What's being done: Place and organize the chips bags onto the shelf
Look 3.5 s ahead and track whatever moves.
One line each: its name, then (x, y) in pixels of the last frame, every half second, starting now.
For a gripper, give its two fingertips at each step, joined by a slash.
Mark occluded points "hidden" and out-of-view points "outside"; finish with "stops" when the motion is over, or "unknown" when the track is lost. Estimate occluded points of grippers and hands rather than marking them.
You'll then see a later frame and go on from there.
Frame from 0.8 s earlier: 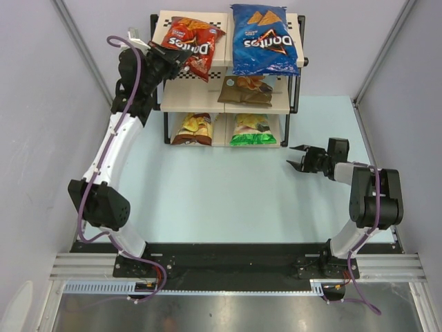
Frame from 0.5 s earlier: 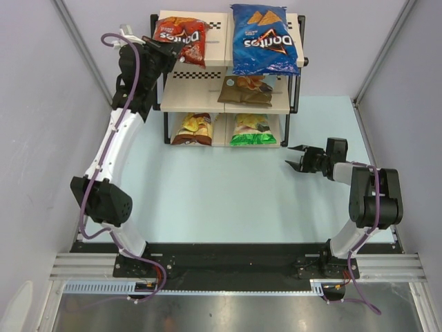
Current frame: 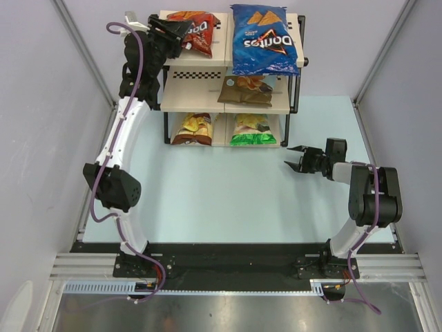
red Doritos bag: (191, 32) (189, 37) (187, 38) (186, 41) (188, 39) (185, 41) stops
robot's left gripper: (188, 32)/(191, 22) (184, 51)/(188, 34) (185, 58)/(189, 42) (189, 74)/(193, 63) (191, 70)/(195, 58) (183, 83)/(190, 67) (170, 94)/(180, 80) (171, 167)/(185, 155)
robot's right gripper: (288, 149)/(286, 161) (286, 149)/(284, 161) (284, 149)/(282, 160) (282, 150)/(279, 161) (281, 150)/(279, 162) (281, 151)/(279, 164) (278, 151)/(276, 165) (283, 160)/(285, 174)

